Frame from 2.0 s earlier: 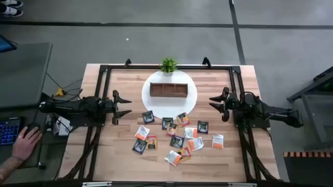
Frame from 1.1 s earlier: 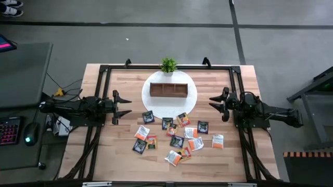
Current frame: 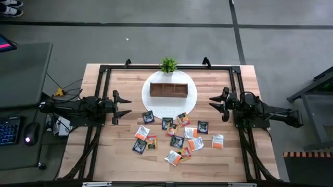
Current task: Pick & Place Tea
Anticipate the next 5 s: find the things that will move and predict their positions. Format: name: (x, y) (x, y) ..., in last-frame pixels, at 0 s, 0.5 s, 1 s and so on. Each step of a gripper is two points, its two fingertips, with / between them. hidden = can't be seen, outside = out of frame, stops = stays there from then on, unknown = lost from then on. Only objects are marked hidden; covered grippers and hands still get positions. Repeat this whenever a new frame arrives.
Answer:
robot's left gripper: (132, 103)/(132, 112) (132, 103)/(132, 111) (132, 104)/(132, 111) (132, 104)/(131, 111) (130, 103)/(128, 110) (126, 103)/(125, 111) (124, 104)/(122, 111) (127, 106)/(128, 113) (128, 115)/(133, 119) (135, 119)/(140, 124) (142, 110)/(147, 117)

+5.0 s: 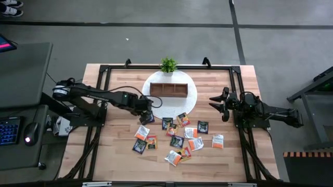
robot's left gripper: (142, 110)/(147, 117) (142, 110)/(147, 118) (143, 112)/(148, 119) (144, 113)/(149, 121) (143, 114)/(147, 120) (143, 115)/(145, 119) (143, 116)/(143, 116) (140, 112)/(140, 112) (143, 101)/(143, 101) (151, 90)/(151, 90) (151, 84)/(151, 84)

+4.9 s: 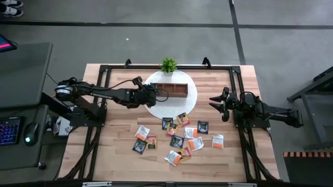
robot's left gripper: (151, 85)/(151, 85) (153, 79)/(153, 79) (156, 82)/(156, 82) (156, 83)/(156, 83) (155, 84)/(155, 84) (155, 85)/(155, 85) (156, 86)/(156, 86) (154, 83)/(156, 87) (152, 81)/(154, 85) (157, 86)/(158, 91) (160, 106)/(161, 110)

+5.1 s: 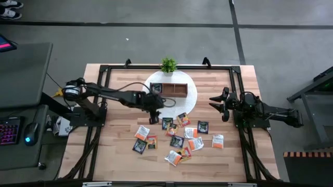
robot's left gripper: (160, 109)/(161, 113) (164, 116)/(164, 121) (164, 114)/(165, 122) (163, 113)/(164, 122) (163, 114)/(164, 123) (163, 116)/(164, 125) (163, 119)/(164, 122) (163, 120)/(163, 120) (161, 116)/(161, 116) stops

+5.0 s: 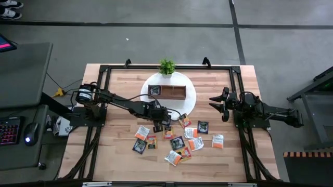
dark tea bag: (155, 90) (155, 88) (155, 89) (154, 92) (153, 94) (152, 97) stops
dark tea bag: (165, 120) (165, 116) (165, 117) (164, 121) (163, 123) (162, 126) (165, 124) (166, 123) stops
round white placemat: (168, 96) (168, 94) (168, 95) (167, 98) (167, 100) (166, 103) (167, 102) stops
wooden compartment box: (167, 92) (167, 90) (167, 91) (166, 94) (165, 96) (165, 100) (166, 98) stops
small potted plant: (167, 69) (167, 67) (167, 68) (166, 70) (166, 72) stops
robot's left gripper: (162, 118)/(162, 118) (161, 113)/(161, 113) (161, 114)/(161, 114) (161, 118)/(161, 118) (158, 124)/(158, 124) (159, 121)/(159, 122) (162, 121)/(162, 121) (163, 119)/(163, 119) stops
robot's right gripper: (209, 104)/(209, 99) (209, 104)/(209, 99) (209, 104)/(209, 99) (209, 104)/(209, 99) (209, 104)/(209, 99) (209, 104)/(209, 99) (209, 104)/(209, 99) (210, 101)/(210, 97) (207, 110)/(206, 106) (192, 120)/(192, 116) (175, 122)/(176, 118)

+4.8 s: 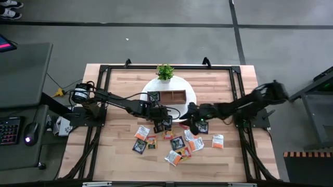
dark tea bag: (167, 121) (167, 121) (167, 119) (168, 119) (168, 119) (168, 119) (168, 119) (168, 116) (168, 114) (168, 112) (171, 109)
robot's left gripper: (164, 118)/(164, 118) (164, 118)/(164, 118) (164, 116)/(164, 116) (165, 116)/(165, 116) (165, 116)/(165, 116) (164, 116)/(164, 116) (164, 117)/(164, 119) (160, 110)/(162, 119) (154, 108)/(156, 118) (158, 109)/(161, 119) (166, 103)/(168, 113)
robot's right gripper: (178, 123)/(178, 119) (173, 120)/(174, 116) (172, 118)/(174, 112) (168, 118)/(170, 112) (167, 119)/(168, 115) (168, 117)/(168, 117) (168, 117)/(168, 117) (168, 117)/(168, 117) (167, 116)/(167, 116) (169, 111)/(169, 111) (173, 105)/(173, 105)

